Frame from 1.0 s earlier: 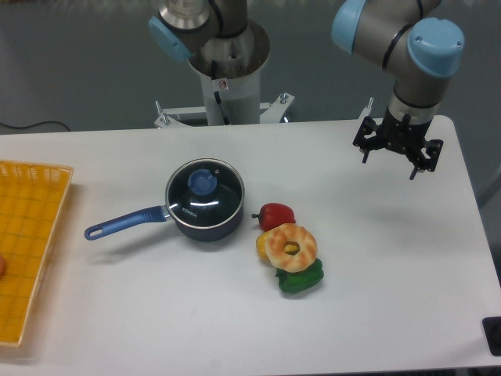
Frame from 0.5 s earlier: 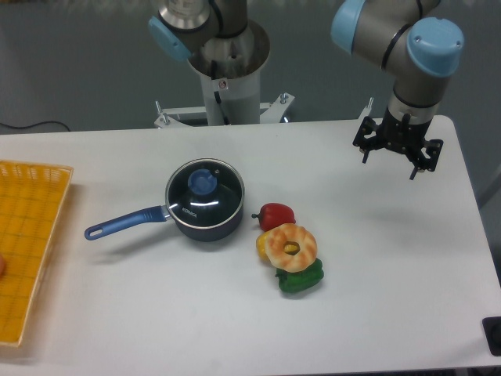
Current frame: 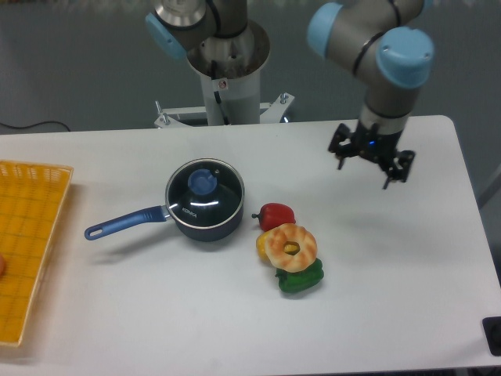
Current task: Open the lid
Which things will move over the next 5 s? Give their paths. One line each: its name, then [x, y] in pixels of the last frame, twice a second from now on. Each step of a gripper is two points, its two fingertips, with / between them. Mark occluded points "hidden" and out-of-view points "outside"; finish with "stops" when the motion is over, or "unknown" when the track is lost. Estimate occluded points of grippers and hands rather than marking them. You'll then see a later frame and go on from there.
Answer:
gripper: [388, 182]/[346, 165] [354, 187]/[315, 167] [317, 184]/[281, 161] [305, 166]/[270, 143] [271, 172]/[242, 145] [230, 171]/[209, 141] [229, 174]/[206, 145] [232, 185]/[207, 157] [226, 191]/[200, 164] [222, 192]/[196, 166] [221, 194]/[195, 168]

